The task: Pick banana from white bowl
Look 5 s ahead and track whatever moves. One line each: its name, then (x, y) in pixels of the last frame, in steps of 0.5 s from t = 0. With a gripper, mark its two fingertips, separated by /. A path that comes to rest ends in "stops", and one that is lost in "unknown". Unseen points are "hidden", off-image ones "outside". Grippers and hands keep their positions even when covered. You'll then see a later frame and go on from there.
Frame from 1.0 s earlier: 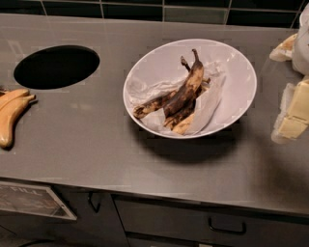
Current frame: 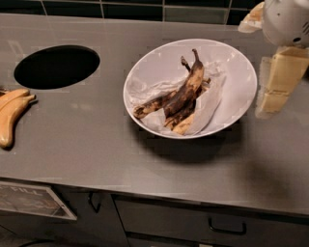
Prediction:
robot gripper: (262, 115)/(241, 29) (249, 105)/(219, 22) (239, 99)/(206, 16) (218, 91)/(184, 14) (202, 84)/(173, 27) (200, 89)/(173, 37) (205, 95)/(173, 34) (204, 97)/(171, 35) (196, 101)/(167, 45) (192, 104)/(169, 56) (189, 104)/(173, 68)

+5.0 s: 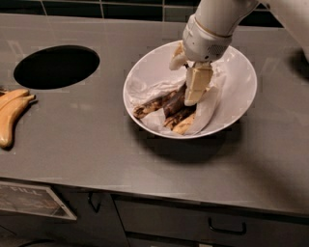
overripe brown banana: (186, 90) (186, 90) (186, 90) (186, 90) (186, 90) (185, 90) (183, 90) (180, 90) (179, 90) (179, 87) (176, 82)
robot gripper: (189, 104)/(173, 68) (187, 104)/(170, 70) (187, 105)/(168, 72) (186, 105)/(168, 74) (186, 108)/(168, 78) (185, 109)/(167, 81) (182, 106)/(169, 85) (180, 104)/(172, 90) (179, 103)/(172, 91) (178, 100)/(171, 87) (175, 95)/(168, 81)

